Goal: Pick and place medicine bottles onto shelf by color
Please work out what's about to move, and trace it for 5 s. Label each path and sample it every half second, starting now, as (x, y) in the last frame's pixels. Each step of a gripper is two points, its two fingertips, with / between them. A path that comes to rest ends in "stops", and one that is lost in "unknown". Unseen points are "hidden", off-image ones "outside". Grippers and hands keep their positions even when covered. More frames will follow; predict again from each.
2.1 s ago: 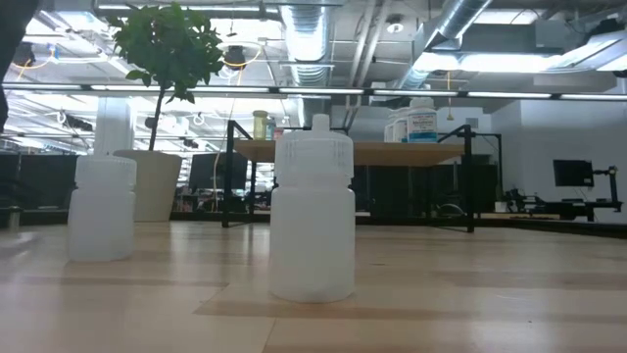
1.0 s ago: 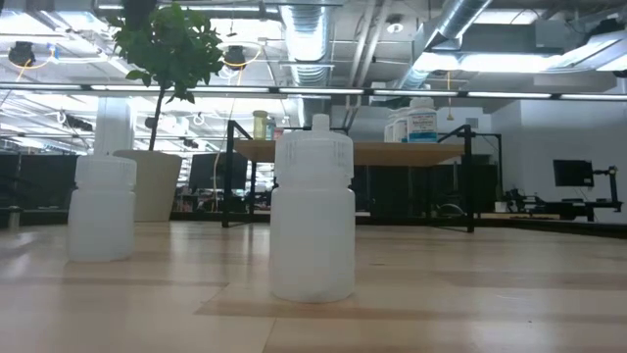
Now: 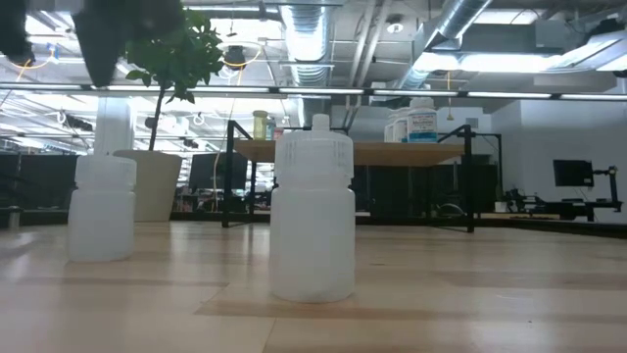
translucent bottle with orange label: (102, 208) (102, 208) (102, 208) (102, 208) (102, 208) (118, 190) (246, 107) (325, 81) (315, 111) (316, 117) (317, 124)
robot's left gripper: (101, 89)/(21, 61) (136, 150)/(76, 142) (142, 153)/(59, 136) (135, 212)/(35, 218) (148, 203)/(51, 204) (132, 203)/(81, 204) (266, 84)/(259, 75) (321, 78)/(324, 75) (310, 102)/(313, 100) (313, 118)/(315, 118) (315, 121)/(318, 121)

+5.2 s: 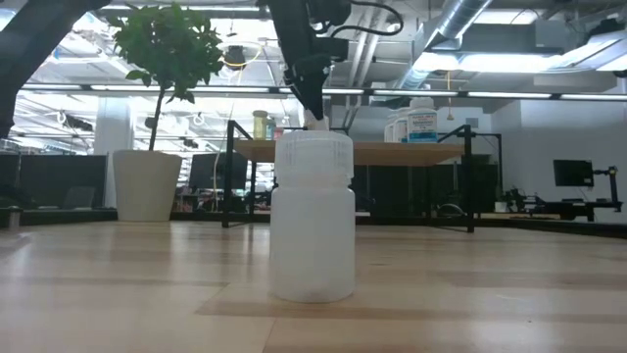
robot's left gripper: (315, 118)/(319, 119) (316, 107)/(320, 109) (308, 61)/(316, 54) (288, 4)/outside outside outside outside (204, 70)/(204, 65) (165, 76)/(166, 67) (153, 104)/(152, 94) (149, 121)/(143, 110)

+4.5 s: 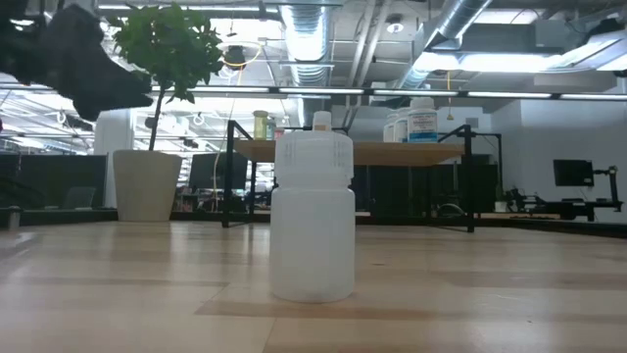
translucent white bottle: (312, 217) (312, 217) (312, 217) (312, 217) (312, 217) (312, 217) (312, 217) (312, 217) (312, 217) (295, 190) (269, 96)
robot's left gripper: (153, 104)/(152, 94) (149, 121)/(143, 110) (152, 121)/(149, 113) stops
robot's right gripper: outside outside outside outside/(305, 13) outside/(330, 62) (323, 90)/(315, 130) (319, 109)/(303, 141) (317, 140)/(299, 165) (320, 170)/(298, 185) (291, 161)/(288, 176) (247, 20)/(254, 37)

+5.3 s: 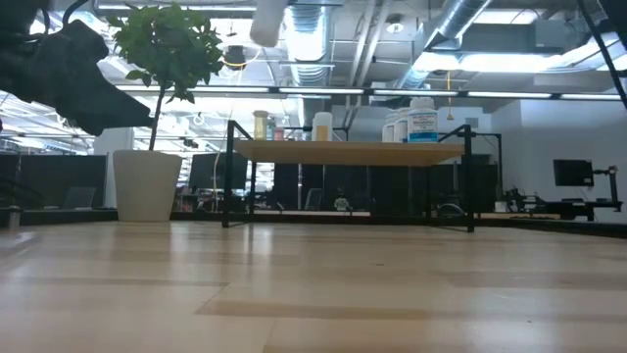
translucent white bottle: (269, 17) (319, 62) (332, 100) (336, 120) (339, 124) (339, 127) stops
robot's right gripper: outside/(268, 2) (311, 45)/(317, 49) (332, 105)/(337, 107) (331, 112)/(335, 114) (331, 111)/(335, 113) (333, 122)/(337, 124) (329, 121)/(334, 123) (325, 114)/(338, 119) (347, 53)/(359, 69) (386, 5)/(394, 22) (432, 45)/(429, 73)

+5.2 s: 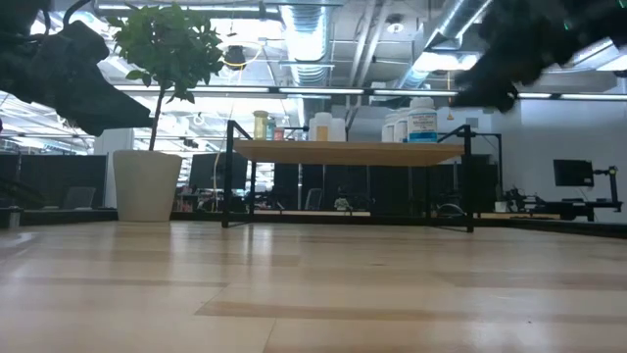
robot's left gripper: (152, 124)/(148, 116) (152, 124)/(148, 116) (152, 124)/(148, 116) (152, 124)/(148, 116) (152, 124)/(148, 116) (152, 124)/(149, 116) (149, 133)/(149, 127) (145, 139)/(144, 134) stops
robot's right gripper: (450, 78)/(446, 101) (487, 99)/(475, 116) (491, 87)/(478, 104) (490, 109)/(476, 125) (490, 115)/(476, 130) stops

